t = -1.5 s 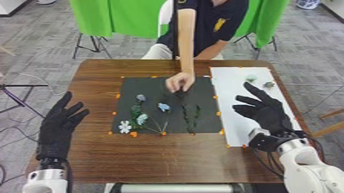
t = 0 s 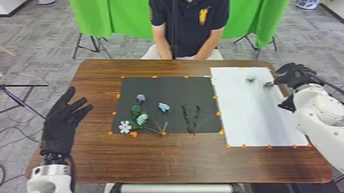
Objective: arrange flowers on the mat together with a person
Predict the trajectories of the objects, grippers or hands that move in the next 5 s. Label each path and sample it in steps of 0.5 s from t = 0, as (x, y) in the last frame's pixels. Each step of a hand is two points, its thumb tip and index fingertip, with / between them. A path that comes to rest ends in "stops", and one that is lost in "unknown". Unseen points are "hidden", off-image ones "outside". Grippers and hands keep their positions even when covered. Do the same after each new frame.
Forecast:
yellow-purple flower head: (268, 85) hidden hidden hidden hidden hidden hidden (190, 103) stops
left robot hand: (47, 118)/(73, 87) (50, 116)/(75, 85) (52, 114)/(77, 84) (53, 112)/(79, 82) (51, 114)/(77, 84) (50, 114)/(77, 84) (49, 114)/(76, 83) (49, 115)/(76, 84) (48, 115)/(74, 85) (47, 116)/(73, 86) (46, 117)/(73, 87)
right robot hand: (274, 82)/(276, 72) (270, 85)/(273, 75) (267, 89)/(270, 79) (261, 89)/(264, 80) (240, 81)/(241, 74) (195, 87)/(193, 80) (190, 101)/(188, 94) (185, 105)/(182, 94) (185, 96)/(182, 83) (241, 83)/(221, 67) (273, 96)/(244, 75)

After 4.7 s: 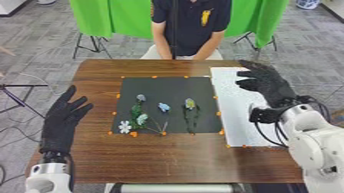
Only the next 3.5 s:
pale mint flower head: hidden (251, 79) (251, 79) (224, 100) (207, 113) stops
right robot hand: (269, 78)/(240, 61) (276, 108)/(247, 84) (280, 110)/(249, 84) (275, 107)/(244, 81) (274, 106)/(244, 81) (281, 108)/(251, 83) (285, 109)/(255, 84) (282, 107)/(252, 82)
human hand on the left: outside outside (243, 77)/(252, 80) (211, 95)/(222, 101) (190, 97)/(200, 103) (184, 74)/(190, 78) (180, 55)/(182, 59) (182, 55)/(184, 59)

